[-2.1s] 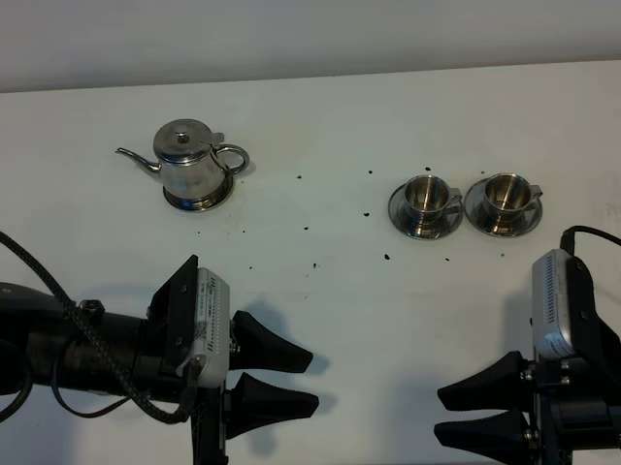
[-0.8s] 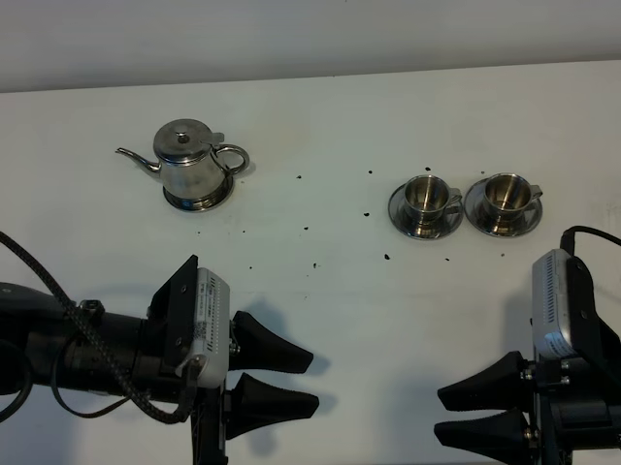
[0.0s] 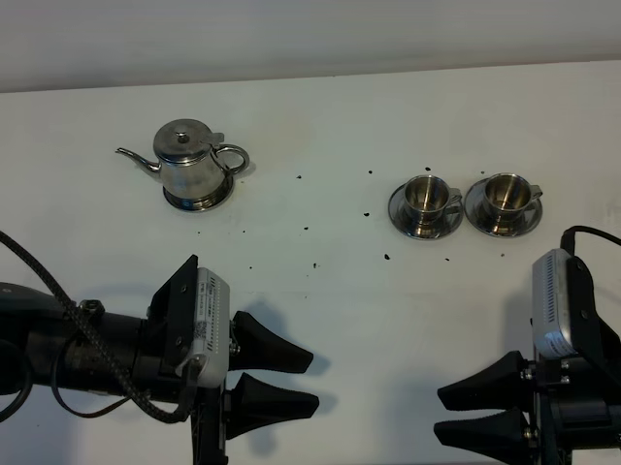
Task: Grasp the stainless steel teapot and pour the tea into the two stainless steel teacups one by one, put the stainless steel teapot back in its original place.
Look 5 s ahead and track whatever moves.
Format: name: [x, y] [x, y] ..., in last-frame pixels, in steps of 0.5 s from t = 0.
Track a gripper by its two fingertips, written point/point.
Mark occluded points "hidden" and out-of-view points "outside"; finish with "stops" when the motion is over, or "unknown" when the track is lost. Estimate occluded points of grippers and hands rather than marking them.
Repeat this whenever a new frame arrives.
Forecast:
left gripper: [311, 359]/[318, 403] [310, 304]/[325, 339] [300, 203]/[319, 227] [292, 149]/[300, 159] [271, 96]/[277, 107] [289, 120]/[295, 134] [300, 106]/[304, 126] [312, 93]/[312, 118] [316, 98]/[298, 125] [328, 83]/[327, 98] [267, 112]/[299, 120]
right gripper: [439, 395]/[435, 431] [438, 337]/[427, 365] [478, 283]/[466, 303] [588, 314]/[585, 328] outside outside outside outside outside outside outside

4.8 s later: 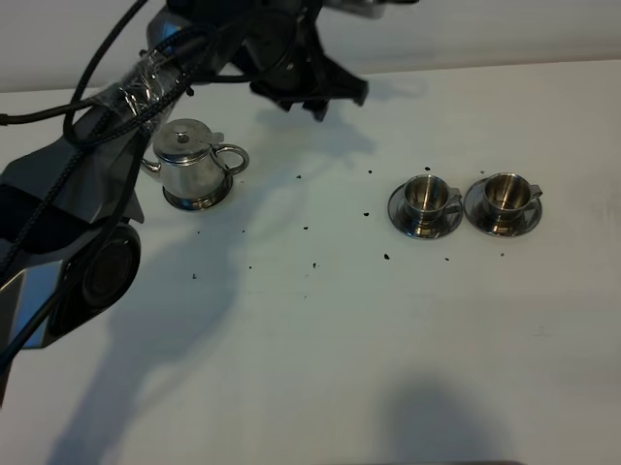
left gripper: [287, 110]/[319, 120] [245, 114]/[277, 121] [235, 128]/[267, 134] [240, 146]/[272, 153] [245, 156]/[277, 164] [248, 158]/[279, 166] [240, 162]/[271, 169] [233, 165]/[264, 171] [221, 171]/[252, 178] [211, 186]/[242, 194] [192, 201]/[223, 211]

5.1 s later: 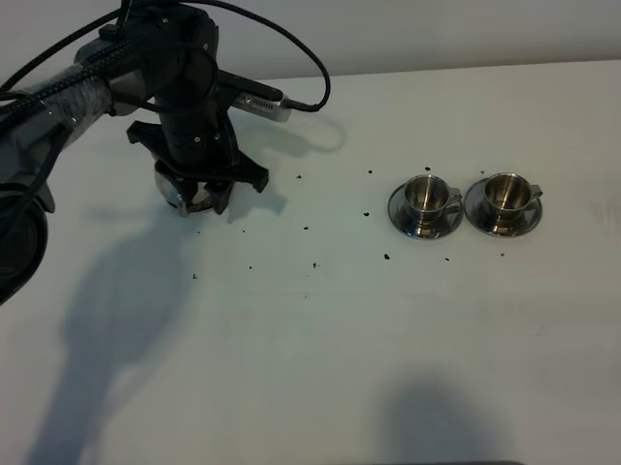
left gripper: [188, 203]/[219, 214] [172, 208]/[205, 220] [162, 207]/[194, 221] [160, 204]/[192, 218] [164, 212]/[196, 226] [163, 209]/[194, 223] [159, 178]/[193, 190] [102, 203]/[139, 211] [116, 196]/[152, 205] [119, 195]/[154, 206] [124, 193]/[158, 206]

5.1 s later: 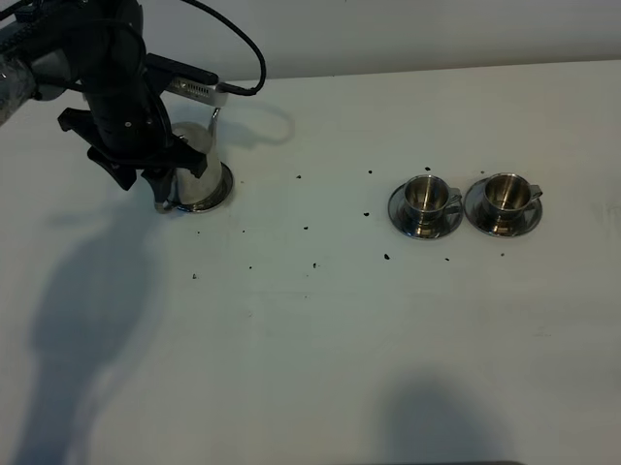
stainless steel teapot: [188, 163] [188, 163] [188, 163] [188, 163] [188, 163] [188, 163] [188, 163] [188, 163] [188, 163] [188, 161] [190, 145]
left gripper: [126, 190]/[161, 202] [141, 186]/[175, 197] [144, 189]/[178, 200] [145, 191]/[179, 203] [144, 193]/[178, 204] [140, 193]/[171, 204] [146, 194]/[173, 204] [152, 194]/[171, 201] [153, 195]/[169, 201] [151, 190]/[168, 197] [151, 170]/[168, 177]

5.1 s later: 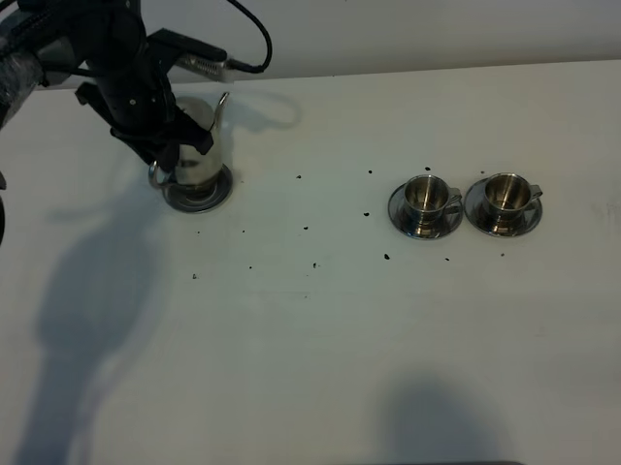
stainless steel teapot: [190, 140] [260, 136] [329, 132] [388, 135] [392, 125] [385, 111] [401, 116] [419, 122] [430, 126] [427, 131] [425, 138]
left gripper: [151, 166]/[168, 172] [214, 153]/[223, 163] [278, 140]/[278, 153] [337, 139]/[338, 151] [341, 128]/[342, 140] [337, 113]/[338, 126] [357, 114]/[357, 126] [379, 115]/[378, 128] [393, 116]/[390, 128] [391, 119]/[388, 132] [390, 123]/[386, 134]

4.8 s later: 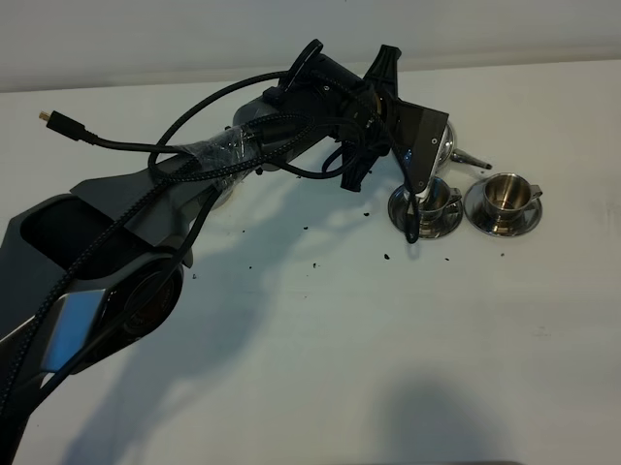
stainless steel teapot: [420, 141] [434, 131] [446, 127] [453, 124] [459, 117] [465, 109] [471, 102] [474, 98] [477, 93] stops
left gripper: [385, 127]/[381, 139] [400, 114]/[395, 126] [415, 108]/[408, 119] [424, 102]/[417, 112] [434, 93]/[426, 102] [443, 84]/[433, 92] [449, 77]/[440, 84] [453, 73]/[443, 80] [456, 68]/[447, 74] stops

